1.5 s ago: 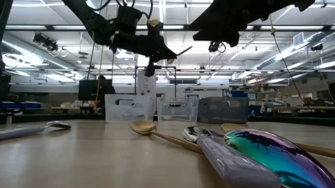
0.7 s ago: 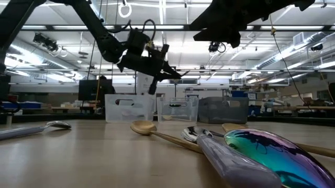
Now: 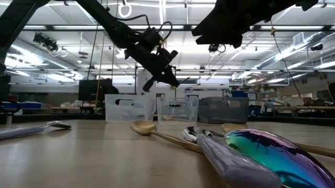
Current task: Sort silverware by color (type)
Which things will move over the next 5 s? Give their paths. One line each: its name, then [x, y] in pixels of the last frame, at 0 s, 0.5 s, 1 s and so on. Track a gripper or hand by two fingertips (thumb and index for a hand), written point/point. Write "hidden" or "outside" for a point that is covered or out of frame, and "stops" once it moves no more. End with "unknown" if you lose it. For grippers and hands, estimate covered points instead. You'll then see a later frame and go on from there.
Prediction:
wooden spoon: [180, 83] [179, 92] [179, 100] [177, 108] [177, 110] [178, 116] stops
human hand: outside outside outside [42, 19]/[65, 3] [3, 39]/[173, 8] [2, 18]/[67, 2] outside outside outside outside outside
robot's left gripper: [179, 84]/[178, 85] [178, 85]/[178, 85] [180, 98]/[180, 99] [177, 106]/[176, 106] [175, 107]/[174, 108] [178, 104]/[174, 107] [179, 89]/[175, 92] [183, 65]/[181, 68] [176, 58]/[175, 58] [174, 52]/[173, 51] [155, 65]/[152, 64]
robot's right gripper: [193, 36]/[197, 44] [193, 36]/[197, 44] [204, 27]/[207, 34] [205, 24]/[209, 31] [205, 25]/[209, 32] [205, 25]/[209, 32] [205, 24]/[208, 31] [207, 22]/[210, 29] [217, 8]/[217, 22] [221, 12]/[221, 26] [215, 8]/[216, 25]

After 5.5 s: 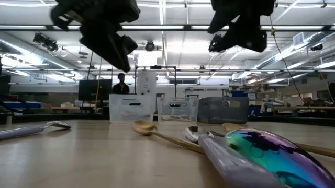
wooden spoon: [285, 142] [285, 142] [285, 142] [285, 141] [284, 141] [283, 140] [282, 131] [275, 88] [246, 61] [227, 51] [213, 50]
robot's left gripper: [129, 71]/[123, 68] [89, 73]/[78, 69] [68, 70]/[54, 64] [66, 72]/[52, 68] [70, 76]/[57, 72] [69, 76]/[57, 72] [58, 74]/[44, 70] [76, 66]/[64, 63] [115, 1]/outside outside outside
robot's right gripper: [212, 36]/[218, 52] [240, 64]/[248, 78] [253, 94]/[263, 101] [256, 114]/[266, 117] [267, 147]/[277, 143] [281, 152]/[285, 151] [282, 140]/[283, 140] [251, 90]/[252, 90] [220, 64]/[220, 64] [210, 54]/[211, 54] [201, 50]/[201, 50]

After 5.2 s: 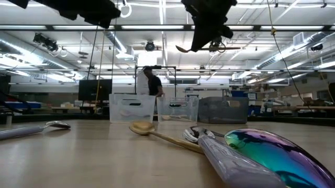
wooden spoon: [207, 49] [196, 54] [194, 56] [189, 56] [180, 56] [174, 69] [172, 88] [175, 104] [178, 114] [178, 116] [178, 116]
robot's left gripper: [118, 12]/[110, 7] [119, 19]/[111, 14] [119, 20]/[111, 16] [112, 35]/[104, 31] [99, 36]/[90, 33] [96, 49]/[88, 46] stops
robot's right gripper: [194, 51]/[194, 51] [186, 55]/[186, 55] [183, 56]/[183, 56] [185, 60]/[186, 60] [175, 50]/[175, 51] [166, 69]/[166, 69] [166, 88]/[166, 88] [173, 99]/[173, 99] [176, 106]/[176, 106] [174, 105]/[178, 106] [173, 98]/[177, 100]

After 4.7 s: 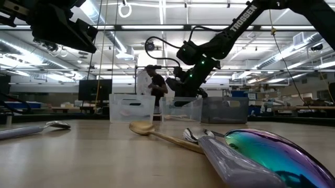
robot's left gripper: [95, 50]/[88, 48] [95, 51]/[87, 48] [95, 51]/[87, 48] [88, 61]/[81, 58] [82, 57]/[74, 52] [70, 51]/[61, 44] [68, 49]/[57, 43] [60, 43]/[47, 33] [53, 57]/[36, 51] [57, 79]/[39, 76] [87, 58]/[73, 56]
robot's right gripper: [173, 105]/[178, 106] [173, 88]/[177, 90] [170, 62]/[174, 64] [163, 44]/[167, 49] [161, 28]/[165, 34] [168, 16]/[171, 23] [176, 34]/[179, 39] [181, 50]/[184, 55] [187, 57]/[191, 61] [188, 58]/[192, 62] [190, 61]/[193, 64]

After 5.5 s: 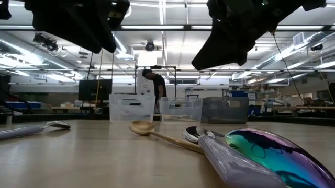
robot's left gripper: [113, 50]/[100, 50] [133, 57]/[120, 61] [154, 66]/[143, 70] [155, 92]/[142, 95] [153, 128]/[139, 133] [151, 131]/[138, 136] [72, 125]/[53, 125] [34, 127]/[14, 128] [37, 124]/[20, 126] [28, 113]/[9, 115] [19, 134]/[1, 136]
robot's right gripper: [194, 65]/[197, 69] [210, 82]/[213, 85] [227, 79]/[228, 83] [232, 78]/[234, 81] [229, 72]/[232, 75] [227, 70]/[230, 74] [230, 69]/[232, 73] [229, 68]/[232, 72] [227, 66]/[230, 70] [227, 64]/[229, 68] [227, 63]/[229, 67]

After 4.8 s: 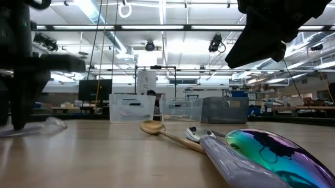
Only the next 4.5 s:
metal spoon with lavender handle: [28, 129] [27, 129] [37, 124] [78, 102] [131, 86] [160, 77] [176, 68] [180, 64] [186, 63] [195, 66]
robot's left gripper: [17, 130]/outside [11, 137]/outside [30, 132]/[21, 133] [75, 102]/[68, 104] [135, 83]/[130, 87] [165, 73]/[161, 77] [183, 62]/[181, 66] [184, 60]/[182, 63] [192, 54]/[190, 58] [198, 61]/[197, 65]
robot's right gripper: [228, 63]/[230, 68] [227, 63]/[229, 67] [227, 63]/[229, 67] [227, 62]/[229, 67] [226, 62]/[229, 66] [235, 68]/[237, 73] [268, 89]/[270, 91] [264, 86]/[266, 88] [259, 84]/[262, 85] [255, 81]/[258, 82]

